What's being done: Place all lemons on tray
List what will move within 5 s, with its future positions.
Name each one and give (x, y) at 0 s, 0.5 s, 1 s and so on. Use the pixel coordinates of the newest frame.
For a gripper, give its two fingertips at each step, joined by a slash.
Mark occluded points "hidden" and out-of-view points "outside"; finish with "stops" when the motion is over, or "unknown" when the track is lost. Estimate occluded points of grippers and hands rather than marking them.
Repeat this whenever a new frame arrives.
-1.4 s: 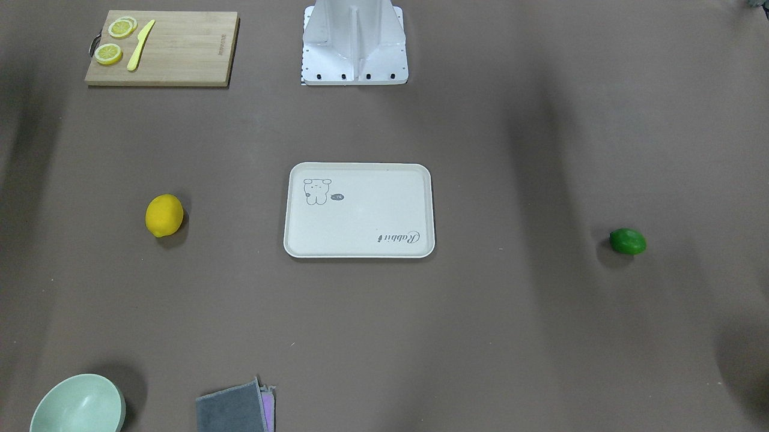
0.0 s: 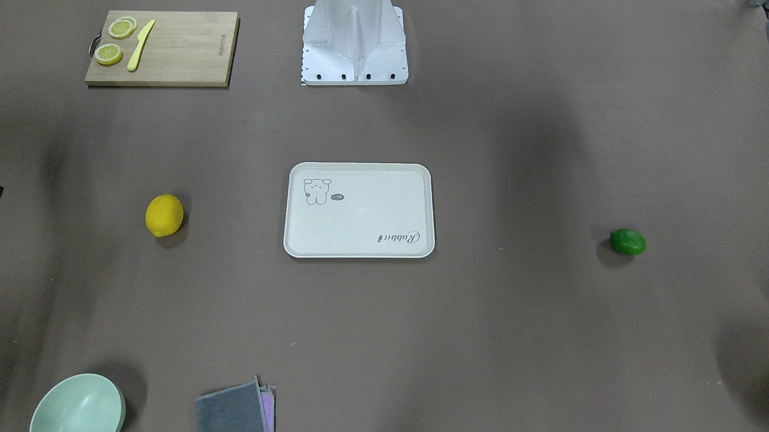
yellow lemon: (165, 216) (165, 216) (165, 216) (165, 216) (164, 216) (163, 217) (171, 218) (210, 217) (252, 217) (281, 219) (304, 221)
green lime: (627, 241) (627, 241) (627, 241) (627, 241) (627, 241) (627, 241) (627, 240) (621, 235) (556, 226) (468, 214) (394, 205)
robot's left gripper: outside (739, 199)/(704, 217) (690, 227)/(659, 248) (676, 226)/(646, 248) (664, 222)/(635, 243) (648, 220)/(619, 240) (639, 223)/(615, 238) (625, 222)/(609, 232) (567, 225)/(547, 229) (458, 215)/(436, 212) (402, 195)/(380, 191)
robot's right gripper: outside (86, 215)/(38, 221) (152, 216)/(106, 223) (174, 210)/(131, 217) (183, 204)/(141, 211) (180, 206)/(140, 214) (181, 209)/(152, 215) (223, 209)/(194, 215) (297, 210)/(269, 215) (316, 213)/(289, 219) (316, 212)/(290, 219)

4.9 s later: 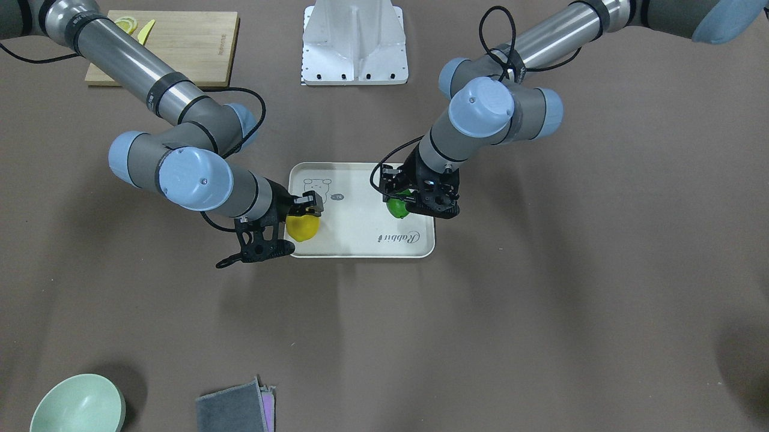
green lime: (399, 204) (378, 207) (357, 210) (336, 212) stops
robot's left gripper: (407, 198)/(385, 194) (405, 196)/(375, 190) (469, 206)/(425, 202) (624, 222)/(566, 216) outside/(713, 205) outside outside outside outside outside outside
robot's right gripper: (316, 212)/(290, 219) (319, 211)/(284, 219) (302, 220)/(263, 229) (228, 246)/(187, 256) (164, 234)/(124, 244) (85, 219)/(41, 222) outside outside outside stops

